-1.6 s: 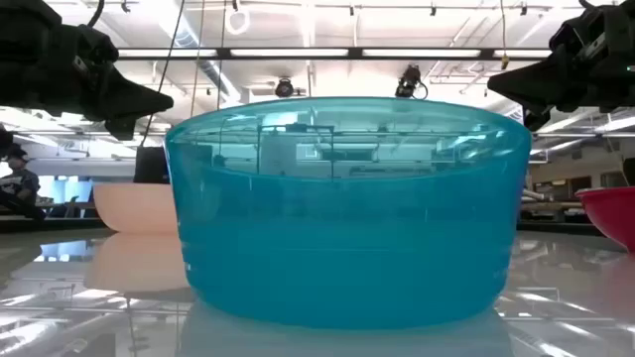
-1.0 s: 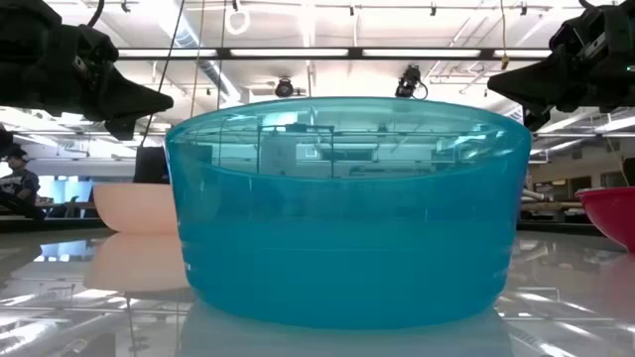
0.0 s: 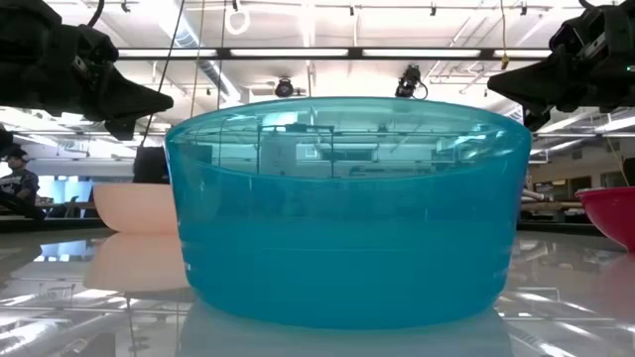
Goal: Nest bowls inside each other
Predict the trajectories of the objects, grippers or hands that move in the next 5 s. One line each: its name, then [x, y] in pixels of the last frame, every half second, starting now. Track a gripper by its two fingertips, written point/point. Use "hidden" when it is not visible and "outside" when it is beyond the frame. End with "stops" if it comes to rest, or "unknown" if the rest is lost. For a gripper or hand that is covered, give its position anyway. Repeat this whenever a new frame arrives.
pale gray bowl: hidden hidden hidden hidden hidden hidden hidden hidden [287, 145] [215, 140] [185, 159]
robot's left gripper: [171, 104]/[170, 102] [171, 104]/[170, 102] [174, 88]/[173, 87] [183, 123]/[183, 122] [191, 133]/[191, 132] [187, 149]/[189, 146] [185, 154]/[186, 152] [164, 182]/[162, 181] [193, 118]/[195, 113] [183, 105]/[188, 104] [176, 100]/[180, 97]
robot's right gripper: [489, 83]/[487, 86] [489, 83]/[487, 86] [494, 32]/[493, 36] [460, 138]/[461, 138] [406, 163]/[410, 166] [379, 199]/[398, 206] [382, 202]/[384, 202] [378, 196]/[379, 196] [299, 126]/[299, 126] [224, 153]/[225, 153] [193, 180]/[199, 185]

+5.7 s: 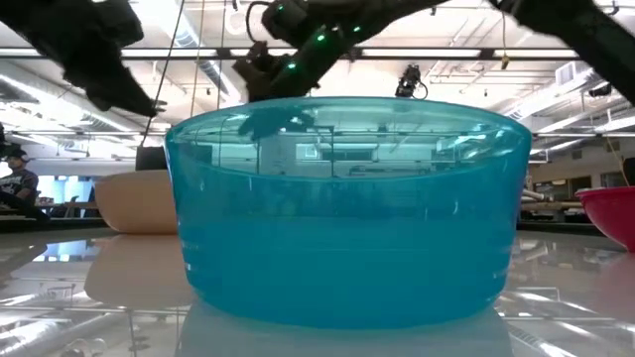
robot's left gripper: [153, 115]/[150, 107] [180, 108]/[173, 100] [228, 125]/[225, 118] [262, 129]/[258, 118] [269, 115]/[265, 102] [246, 137]/[244, 124] [276, 139]/[278, 134] [204, 82]/[201, 67] [204, 128]/[208, 114] [186, 148]/[187, 130] [145, 143]/[149, 123]
robot's right gripper: [240, 131]/[250, 137] [324, 132]/[330, 143] [450, 151]/[455, 160] [549, 192]/[544, 197] [441, 107]/[439, 129] [423, 110]/[418, 128] [325, 112]/[332, 117] [352, 103]/[364, 113] [547, 119]/[561, 116] [442, 118]/[458, 137] [373, 169]/[378, 189]

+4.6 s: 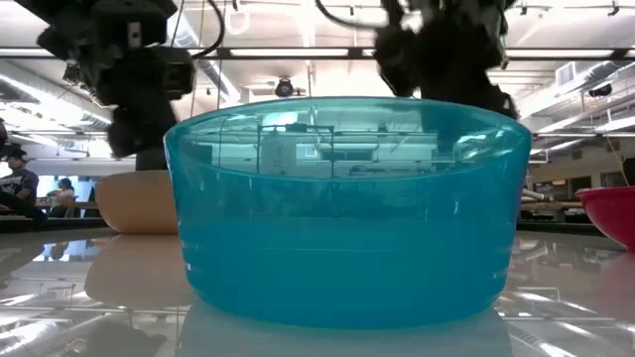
translucent blue bowl: [347, 211] [347, 211] [342, 201] [301, 150] [195, 108] [168, 165] hidden hidden hidden hidden hidden
robot's left gripper: [174, 151]/[176, 132] [144, 135]/[148, 113] [120, 133]/[122, 114] [129, 126]/[132, 108] [144, 72]/[150, 60] [138, 79]/[146, 67] [112, 86]/[119, 71] outside outside outside [35, 152]/[35, 152]
robot's right gripper: [433, 127]/[447, 148] [371, 192]/[375, 211] [361, 210]/[362, 230] [297, 184]/[297, 185] [226, 120]/[226, 121] [199, 155]/[203, 158] [204, 158]/[218, 167] [260, 119]/[272, 125] [255, 138]/[267, 146] [231, 116]/[247, 128] [314, 64]/[326, 75]

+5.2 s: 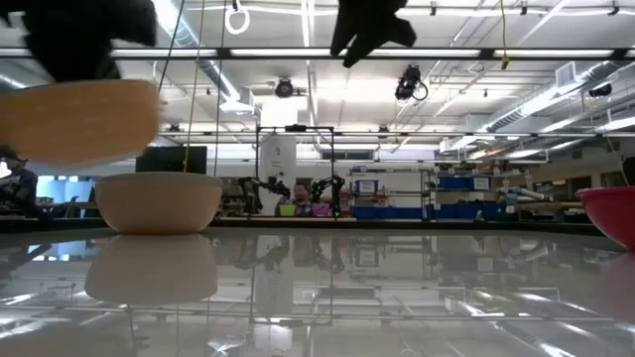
large peach bowl: [159, 205] [159, 205] [159, 205] [159, 205] [159, 205] [159, 205] [159, 205] [159, 205] [161, 205] [174, 205] [174, 205]
pale gray bowl: [159, 195] [159, 195] [159, 195] [159, 195] [159, 195] [159, 195] [159, 195] [160, 197] [162, 200] [174, 199] [174, 199]
orange patterned bowl: [75, 122] [270, 134] [315, 115] [320, 104] [325, 98] [291, 109] [225, 128] [180, 144] [174, 191] [181, 193] [181, 193]
robot's left gripper: [112, 132]/[112, 131] [261, 133]/[262, 133] [307, 110]/[307, 110] [304, 105]/[305, 105] [305, 90]/[306, 89] [290, 70]/[298, 63] [184, 35]/[196, 22] [147, 42]/[162, 33] [146, 53]/[161, 45] [148, 95]/[162, 88] [165, 128]/[179, 119]
robot's right gripper: [333, 57]/[346, 69] [329, 45]/[343, 58] [333, 57]/[346, 65] [340, 76]/[349, 81] [347, 90]/[361, 92] [340, 98]/[342, 99] [247, 137]/[249, 138] [188, 155]/[190, 156] [188, 170]/[208, 181] [252, 119]/[273, 127] [377, 98]/[390, 104]

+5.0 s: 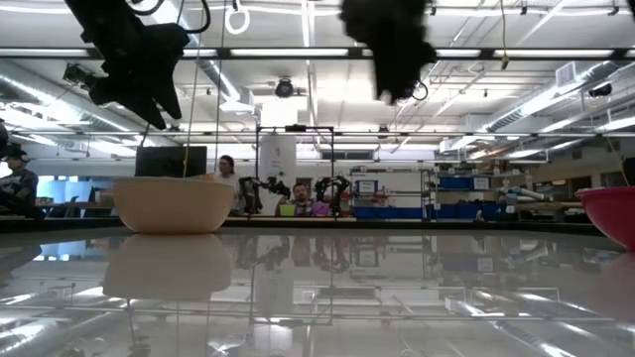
red bowl: [629, 217] [628, 216] [590, 207] [447, 171] [223, 114] [189, 171] [183, 187] stops
robot's left gripper: [165, 128]/[179, 119] [204, 104]/[212, 94] [205, 103]/[216, 88] [174, 107]/[188, 90] [148, 91]/[163, 73] [137, 100]/[152, 85] [137, 100]/[152, 86] [196, 24]/[198, 5] [261, 39]/[261, 37] [262, 79]/[262, 79] [191, 49]/[191, 49]
robot's right gripper: [377, 98]/[390, 104] [596, 145]/[576, 157] [620, 222]/[604, 221] [395, 149]/[396, 150] [217, 109]/[218, 111] [217, 174]/[221, 175] [205, 160]/[219, 171] [255, 63]/[267, 73] [334, 48]/[337, 54] [410, 14]/[410, 15] [476, 9]/[476, 9]

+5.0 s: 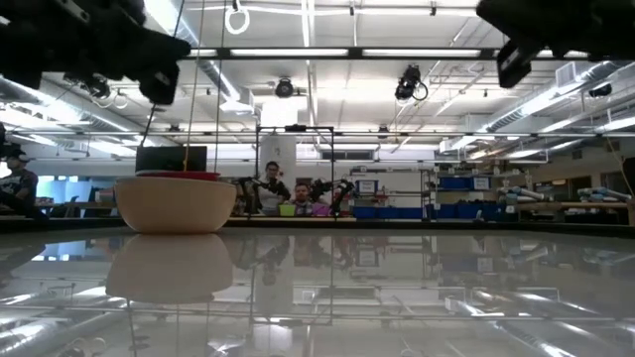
robot's left gripper: [191, 49]/[191, 49] [142, 34]/[142, 34] [126, 67]/[126, 67] [149, 62]/[149, 62] [144, 48]/[144, 48] stops
robot's right gripper: [476, 9]/[476, 9] [497, 15]/[497, 15] [515, 31]/[514, 31] [531, 27]/[531, 27] [535, 22]/[535, 22] [533, 41]/[529, 44] stops

